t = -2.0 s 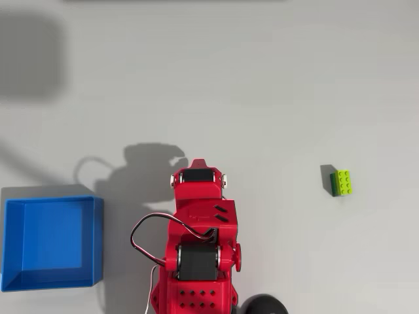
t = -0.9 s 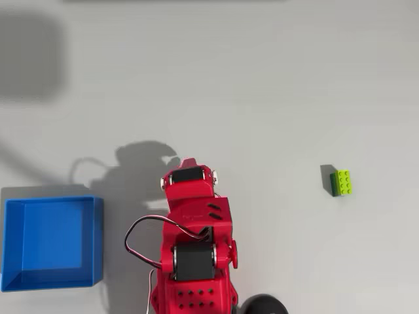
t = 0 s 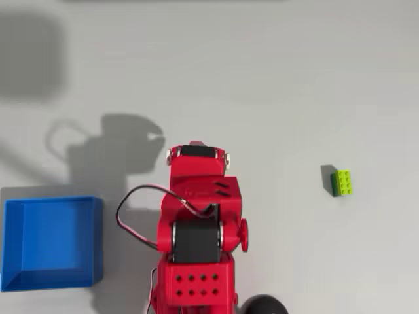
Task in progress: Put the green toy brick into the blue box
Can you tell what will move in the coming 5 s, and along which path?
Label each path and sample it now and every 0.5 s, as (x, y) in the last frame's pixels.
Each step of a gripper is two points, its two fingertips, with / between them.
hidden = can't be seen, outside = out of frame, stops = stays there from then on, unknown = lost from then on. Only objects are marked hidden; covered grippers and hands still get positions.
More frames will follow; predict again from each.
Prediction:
red robot gripper: (196, 142)/(196, 149) (234, 129)/(232, 136) (309, 123)/(293, 152) (323, 143)/(305, 167) (338, 162)/(316, 182) (348, 178)/(328, 193) (346, 178)/(335, 186) (332, 163)/(321, 172) (264, 126)/(259, 137) (151, 111)/(155, 124) (63, 157)/(73, 167)

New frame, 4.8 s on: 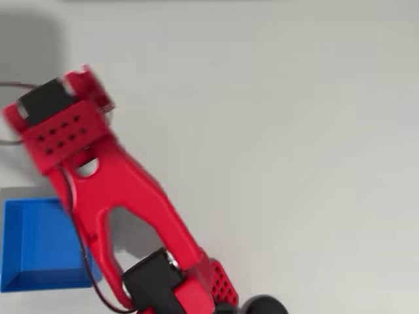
green toy brick: hidden (32, 198) hidden hidden hidden (48, 224) stops
red robot gripper: (88, 133)/(96, 144) (26, 193)/(38, 201) (29, 188)/(45, 199) (33, 184)/(52, 198) (37, 179)/(58, 196) (154, 117)/(160, 137) (194, 121)/(194, 133) (196, 143)/(197, 152) (195, 161)/(196, 168) stops

